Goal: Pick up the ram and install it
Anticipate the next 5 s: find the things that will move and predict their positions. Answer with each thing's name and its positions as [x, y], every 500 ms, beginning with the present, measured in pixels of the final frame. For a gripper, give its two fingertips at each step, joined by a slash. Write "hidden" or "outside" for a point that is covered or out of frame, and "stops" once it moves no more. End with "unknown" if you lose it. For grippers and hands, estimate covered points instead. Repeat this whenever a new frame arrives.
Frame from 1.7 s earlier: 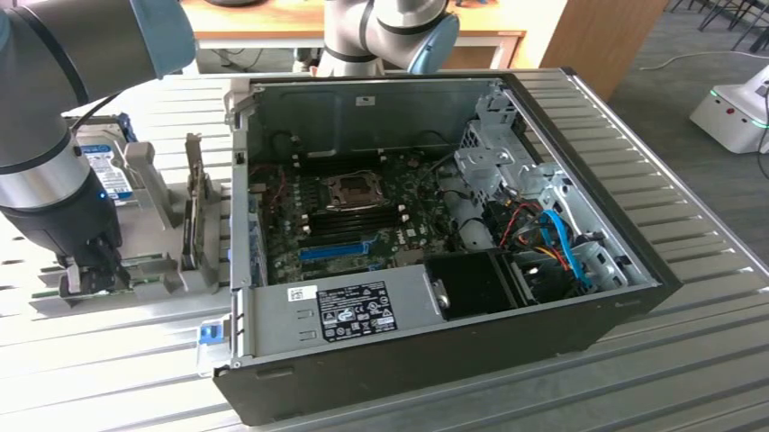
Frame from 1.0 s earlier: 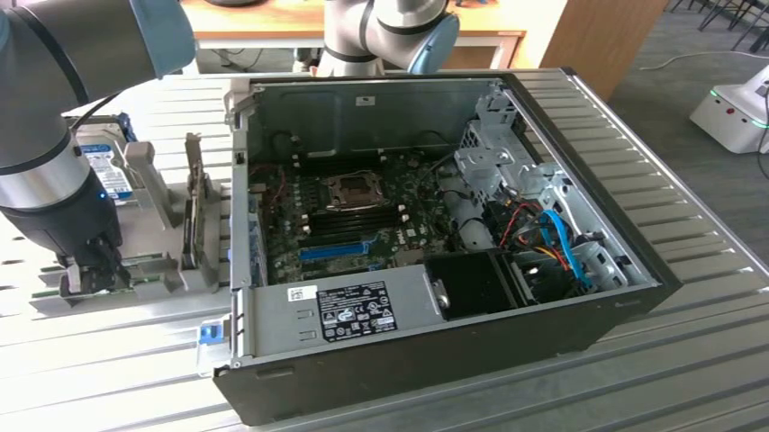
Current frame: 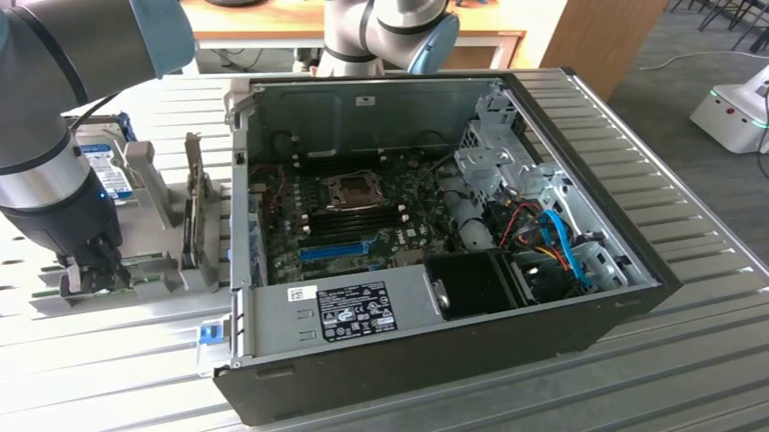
green RAM stick: [97, 289] [97, 288] [95, 286] [92, 282] [90, 278] [86, 274] [82, 269] [77, 264] [73, 259] [69, 253] [64, 248]
black robot gripper: [120, 287]/[121, 283] [119, 285]/[120, 282] [117, 283]/[118, 280] [113, 279]/[115, 276] [111, 276]/[112, 272] [107, 272]/[108, 268] [103, 267]/[104, 263] [99, 262]/[100, 258] [95, 256]/[96, 252] [90, 250]/[91, 247] [86, 245]/[87, 241]

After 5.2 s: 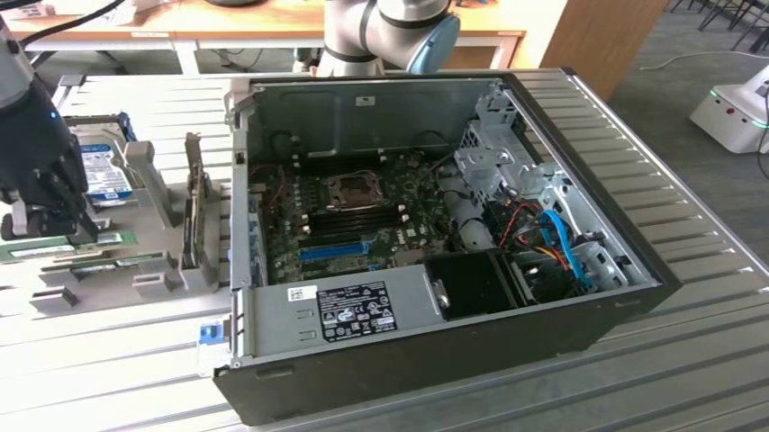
green RAM stick: [63, 246] [59, 242] [56, 237] [53, 233] [50, 229] [46, 223] [39, 215] [30, 204] [23, 196] [18, 191] [16, 188]
black robot gripper: [84, 242]/[85, 239] [81, 238]/[82, 235] [78, 234]/[79, 230] [75, 230]/[76, 226] [71, 226]/[72, 222] [67, 221]/[68, 217] [60, 212]/[61, 209] [50, 200]/[52, 197] [45, 194]/[46, 190] [41, 188]/[42, 185] [39, 185]/[40, 181]

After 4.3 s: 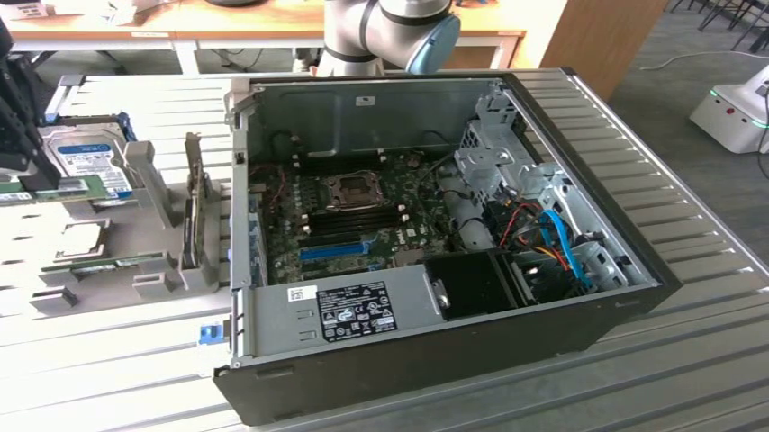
green RAM stick: [19, 192] [17, 189] [15, 186] [13, 183] [13, 180] [23, 179] [36, 178] [49, 177] [62, 177] [76, 176] [91, 175]
black robot gripper: [42, 190]/[43, 186] [40, 186]/[41, 183] [38, 183]/[39, 179] [35, 179]/[37, 176] [36, 176]/[37, 173] [48, 175]/[49, 172] [63, 175]/[64, 171] [79, 174]/[80, 170] [93, 173]/[94, 169] [107, 171]/[108, 168] [121, 170]/[123, 166]

